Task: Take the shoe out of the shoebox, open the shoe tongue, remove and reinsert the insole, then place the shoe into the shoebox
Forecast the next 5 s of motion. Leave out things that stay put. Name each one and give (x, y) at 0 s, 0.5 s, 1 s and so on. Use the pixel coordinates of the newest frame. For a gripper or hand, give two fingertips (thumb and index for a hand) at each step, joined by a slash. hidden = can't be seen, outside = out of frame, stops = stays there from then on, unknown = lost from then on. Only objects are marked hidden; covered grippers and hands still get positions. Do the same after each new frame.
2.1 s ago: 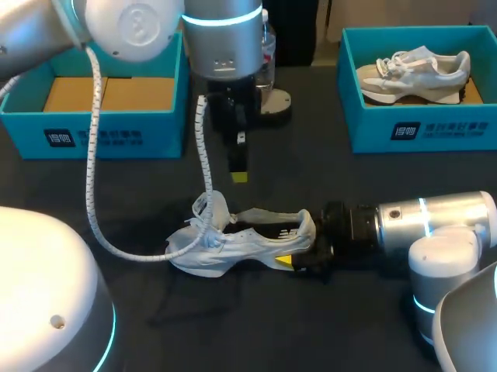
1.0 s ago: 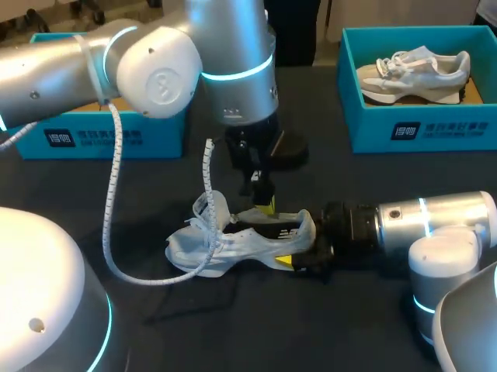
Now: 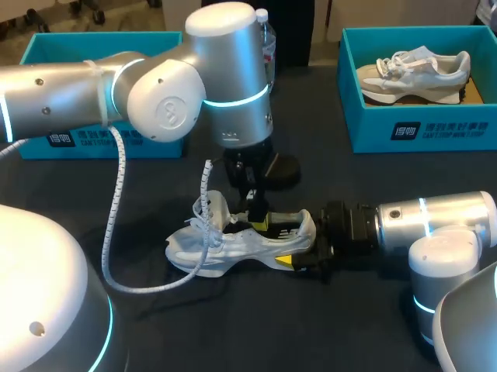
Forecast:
blue and black insole: (245, 242) (245, 242) (245, 242) (245, 242) (245, 242) (245, 242) (245, 241) (245, 239) (245, 235) (245, 231) (245, 230)
clear plastic water bottle: (262, 53) (262, 53) (262, 53) (262, 53) (263, 53) (264, 49) (268, 45) (275, 45) (284, 44) (286, 44) (268, 43)
hand on the left: outside outside (277, 26)/(269, 33) (276, 33)/(268, 34) (270, 19)/(285, 30) (269, 11)/(281, 20) (275, 16)/(284, 25) (288, 26)/(287, 35) (297, 21)/(290, 26) (300, 21)/(294, 28) (267, 13)/(263, 25)
hand on the right: outside outside outside outside (271, 43)/(278, 60) (268, 46)/(275, 69) (277, 36)/(280, 56) (298, 17)/(302, 29) (313, 17)/(318, 27) (304, 14)/(307, 29) (273, 11)/(280, 29)
robot's left gripper: (262, 228)/(262, 229) (260, 230)/(259, 230) (258, 235)/(257, 235) (254, 243)/(254, 244) (252, 249)/(249, 257) (253, 244)/(248, 258) (253, 242)/(253, 244) (253, 233)/(253, 235) (247, 220)/(247, 221) (244, 212)/(243, 213) (257, 215)/(257, 216)

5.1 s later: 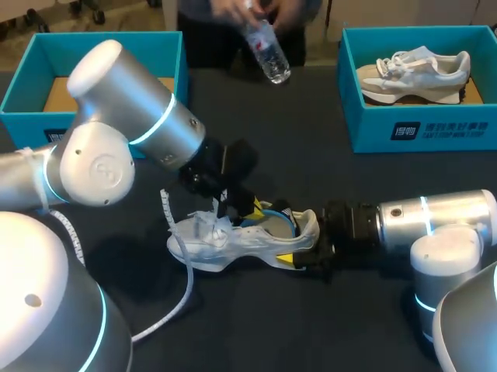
hand on the left: (261, 12)/(257, 25) (215, 4)/(208, 9) outside outside outside outside outside outside outside outside outside
hand on the right: (266, 11)/(274, 29) (220, 2)/(222, 10) outside outside outside outside outside outside outside outside outside
robot's left gripper: (260, 215)/(260, 216) (260, 207)/(260, 221) (264, 209)/(260, 229) (272, 210)/(265, 231) (272, 212)/(267, 226) (275, 210)/(274, 213) (270, 204)/(270, 206) (272, 202)/(269, 217) (281, 208)/(273, 228) (282, 214)/(282, 216) (279, 199)/(279, 200)

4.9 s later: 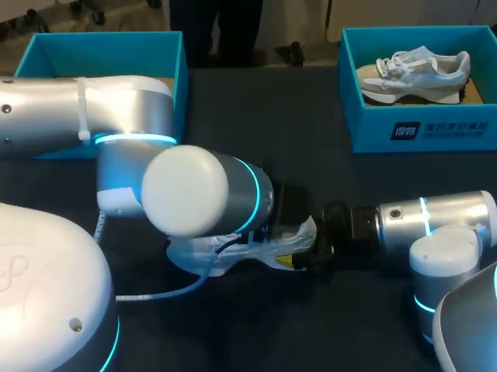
blue and black insole: (253, 232) (256, 229) (265, 229) (265, 228) (266, 229) (267, 229) (282, 213) (298, 187) (302, 167) (293, 149) (294, 134)
robot's left gripper: (281, 201)/(280, 202) (285, 199)/(285, 201) (296, 202)/(296, 218) (280, 193)/(279, 230) (282, 198)/(283, 226) (286, 212)/(287, 217) (307, 203)/(307, 206) (329, 179)/(330, 182) (337, 136)/(337, 138) (319, 132)/(319, 135) (323, 121)/(323, 123)

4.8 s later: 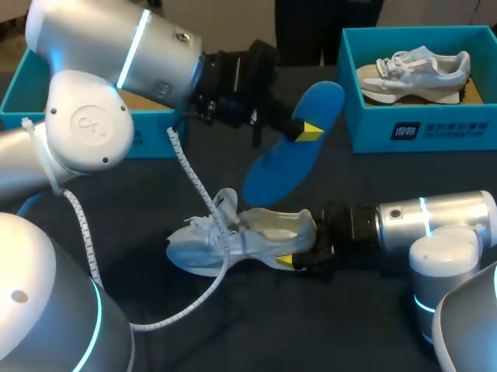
blue and black insole: (292, 146) (297, 115) (293, 112) (287, 100) (281, 93) (276, 81) (261, 78) (252, 76) (258, 79) (259, 90) (255, 96)
robot's left gripper: (319, 131)/(319, 134) (322, 96)/(322, 98) (317, 94)/(318, 96) (313, 84)/(312, 86) (305, 74)/(305, 76) (299, 63)/(299, 66) (276, 57)/(276, 59) (275, 58)/(275, 60) (278, 58)/(277, 60) (273, 67)/(273, 70) (267, 74)/(267, 76)

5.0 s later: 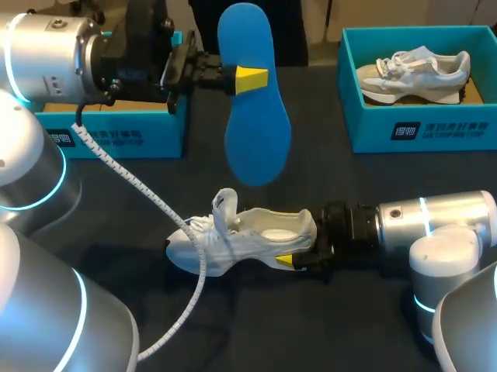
robot's right gripper: (276, 259)/(278, 229) (282, 262)/(283, 228) (291, 251)/(294, 217) (292, 242)/(297, 210) (289, 238)/(295, 205) (283, 232)/(290, 200) (280, 237)/(288, 204) (280, 232)/(285, 199) (265, 230)/(269, 197) (264, 238)/(266, 207) (264, 231)/(265, 222)

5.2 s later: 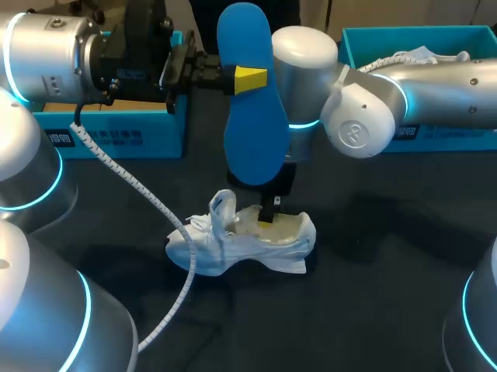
white sneaker: (241, 239) (234, 226) (234, 222) (238, 220) (248, 229) stops
blue and black insole: (255, 96) (255, 96) (253, 102) (252, 109) (255, 97) (255, 96) (255, 96) (255, 96) (254, 93) (251, 78) (248, 64)
robot's left gripper: (266, 73)/(266, 76) (266, 73)/(266, 75) (266, 73)/(266, 75) (266, 73)/(266, 75) (266, 73)/(266, 75) (266, 73)/(266, 75) (266, 73)/(266, 75) (266, 73)/(266, 75) (266, 73)/(266, 75) (265, 69)/(265, 71) (259, 52)/(259, 55)
robot's right gripper: (264, 226)/(264, 225) (259, 220)/(260, 219) (258, 225)/(259, 224) (258, 230)/(259, 230) (262, 242)/(264, 242) (263, 242)/(269, 242) (251, 228)/(284, 228) (272, 211)/(304, 215) (283, 183)/(309, 189) (289, 176)/(306, 187) (294, 154)/(304, 170)

